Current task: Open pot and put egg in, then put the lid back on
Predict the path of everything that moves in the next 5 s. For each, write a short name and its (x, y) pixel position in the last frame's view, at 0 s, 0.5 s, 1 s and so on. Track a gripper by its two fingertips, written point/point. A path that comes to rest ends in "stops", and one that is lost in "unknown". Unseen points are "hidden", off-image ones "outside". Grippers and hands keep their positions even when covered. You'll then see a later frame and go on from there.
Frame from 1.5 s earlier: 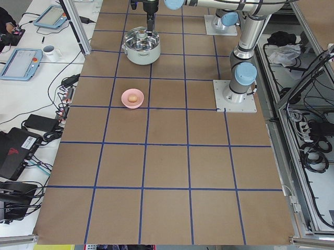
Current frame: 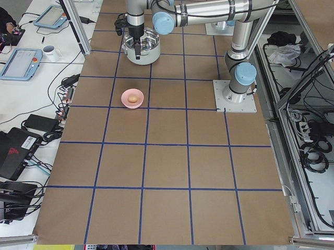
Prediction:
brown egg: (133, 98) (133, 98) (133, 98) (133, 98) (133, 98) (133, 99) (134, 100) (133, 100) (134, 86) (135, 67) (137, 47)
glass pot lid: (142, 38) (142, 38) (142, 38) (142, 38) (142, 38) (143, 34) (143, 28) (145, 17) (147, 10) (148, 6) (149, 2)
robot's left gripper: (130, 71)/(129, 60) (123, 89)/(124, 78) (129, 100)/(129, 88) (132, 104)/(132, 93) (134, 106)/(134, 94) (134, 107)/(134, 95) (133, 107)/(133, 97) (133, 105)/(133, 99) (131, 97)/(131, 92) (134, 68)/(133, 63) (139, 48)/(138, 42)
robot's right gripper: (140, 22)/(142, 15) (138, 30)/(141, 24) (137, 33)/(140, 27) (138, 35)/(141, 29) (140, 37)/(142, 33) (141, 34)/(143, 30) (143, 25)/(144, 21) (144, 12)/(145, 9) outside outside outside

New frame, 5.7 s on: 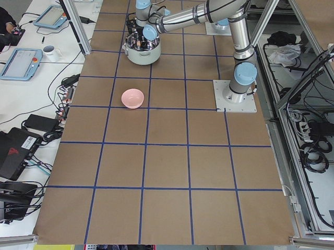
brown egg: (139, 44) (139, 46) (141, 45) (143, 44) (146, 44) (151, 43) hidden hidden hidden hidden hidden
glass pot lid: (150, 0) (150, 0) hidden hidden hidden (143, 23) (143, 28) (142, 33) (142, 37) stops
robot's left gripper: (142, 48)/(141, 43) (142, 51)/(141, 46) (142, 48)/(140, 38) (150, 37)/(147, 27) (155, 36)/(154, 26) (156, 37)/(156, 26) (157, 38)/(158, 28) stops
robot's right gripper: outside outside outside outside (147, 4)/(147, 1) (143, 20)/(143, 16) (142, 29)/(143, 25) (142, 32)/(142, 29) (142, 34)/(142, 30) stops

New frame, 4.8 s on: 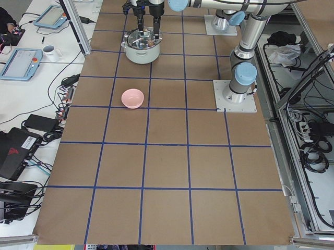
robot's right gripper: (143, 36)/(143, 32) (142, 35)/(142, 31) (141, 35)/(141, 31) (140, 35)/(141, 31) (140, 35)/(140, 31) (139, 35)/(139, 31) (139, 35)/(139, 31) (139, 34)/(139, 28) (143, 20)/(144, 13) outside outside

